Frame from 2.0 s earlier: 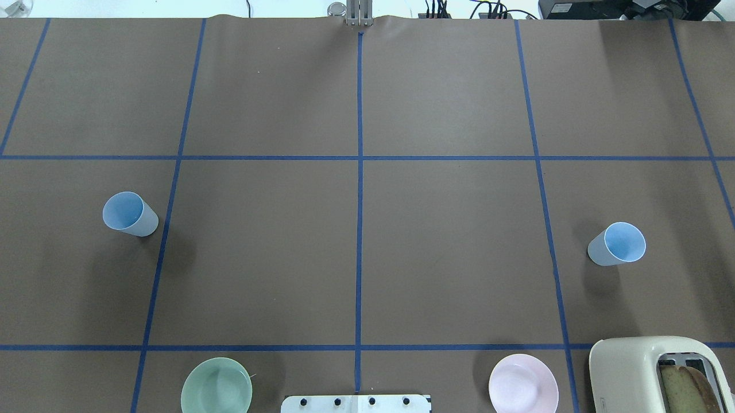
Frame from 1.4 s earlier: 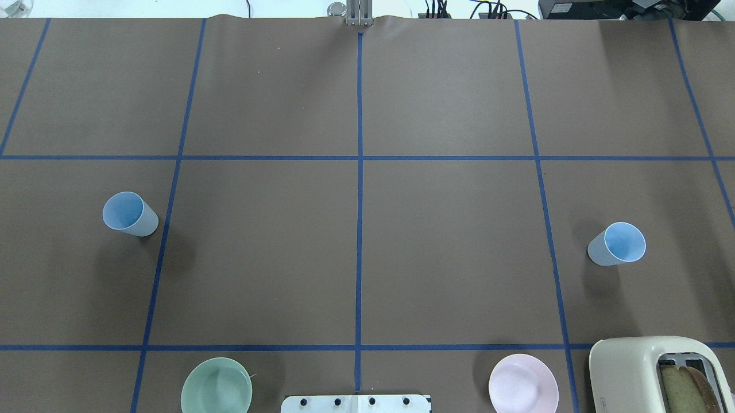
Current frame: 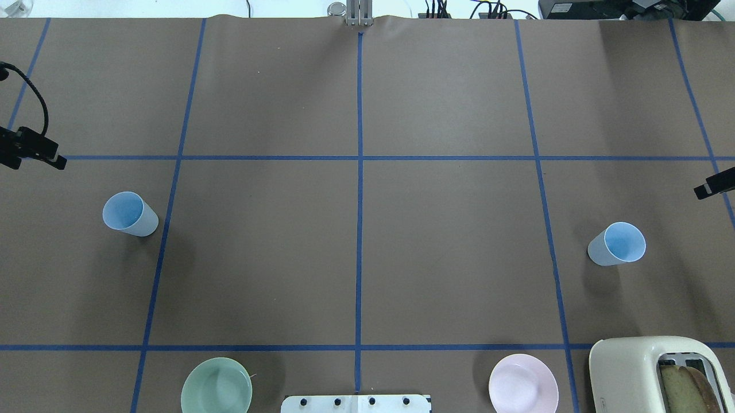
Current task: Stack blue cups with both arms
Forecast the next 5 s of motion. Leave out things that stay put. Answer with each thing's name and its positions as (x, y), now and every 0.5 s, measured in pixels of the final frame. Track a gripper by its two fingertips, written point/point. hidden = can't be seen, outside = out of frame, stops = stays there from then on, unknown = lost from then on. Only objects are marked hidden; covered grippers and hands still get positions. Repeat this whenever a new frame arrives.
light blue cup: (130, 215) (130, 215) (130, 215) (130, 215) (133, 216) (147, 214) (188, 189) (240, 178) (282, 183) (304, 183) (325, 184)
robot's left gripper: (21, 165)/(63, 166) (52, 186)/(91, 186) (70, 202)/(108, 202) (89, 216)/(121, 218) (104, 221)/(119, 222) (124, 214)/(125, 214) (168, 185)/(169, 185) (225, 179)/(226, 179) (273, 183)/(274, 183) (299, 186)/(300, 185) (306, 184)/(307, 183)
robot's right gripper: (699, 194)/outside (676, 210)/(713, 203) (652, 222)/(689, 214) (648, 224)/(685, 215) (641, 226)/(676, 217) (635, 225)/(666, 217) (631, 227)/(662, 219) (630, 230)/(660, 221) (629, 237)/(656, 229) (628, 243)/(643, 239) (630, 243)/(636, 241)

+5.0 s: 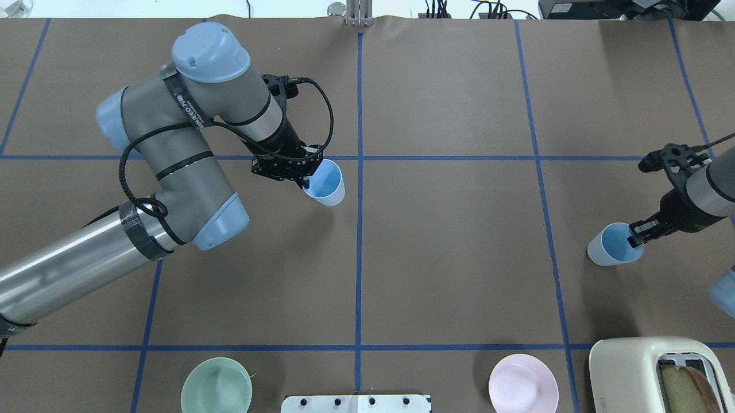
light blue cup: (324, 184) (338, 188) (352, 193) (357, 194) stops
light blue cup: (614, 244) (610, 232) (606, 219) (583, 197) (552, 172) (506, 160) (450, 162) (410, 163) (373, 165) (365, 175) (360, 182)
robot's left gripper: (305, 184)/(306, 184) (317, 184)/(318, 184) (335, 192)/(336, 192) (339, 196)/(343, 196) (326, 186)/(354, 183) (264, 159)/(306, 156) (195, 142)/(236, 147) (145, 139)/(184, 148) (120, 133)/(159, 145) stops
robot's right gripper: (630, 243)/(637, 241) (629, 239)/(631, 238) (626, 223)/(627, 222) (604, 184)/(606, 184) (578, 162)/(581, 162) (529, 159)/(531, 158) (462, 161)/(464, 161) (420, 159)/(422, 159) (393, 165)/(395, 165) (384, 176)/(386, 176) (382, 180)/(384, 180)

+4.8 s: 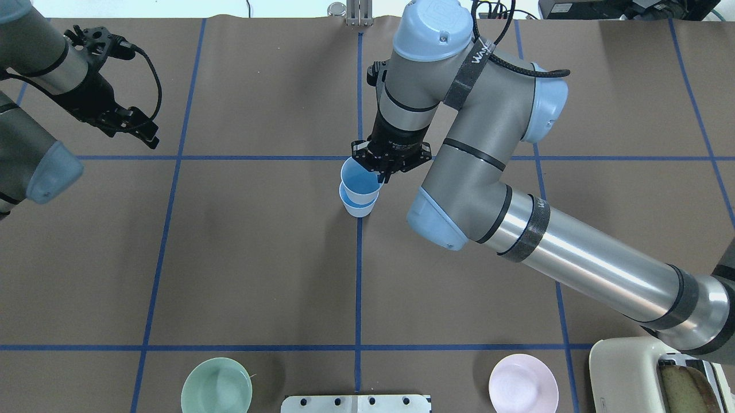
robot's left gripper: (116, 133)/(155, 144) (116, 133)/(155, 145) (117, 133)/(155, 144) (116, 133)/(155, 144) (112, 128)/(151, 138) (91, 113)/(129, 125) (21, 84)/(62, 99) outside outside outside outside
robot's right gripper: (382, 179)/(384, 179) (381, 182)/(383, 182) (381, 182)/(383, 182) (375, 182)/(389, 181) (372, 164)/(415, 165) (445, 114)/(490, 116) (544, 87)/(589, 84) (627, 82)/(675, 83) (696, 98)/outside outside outside

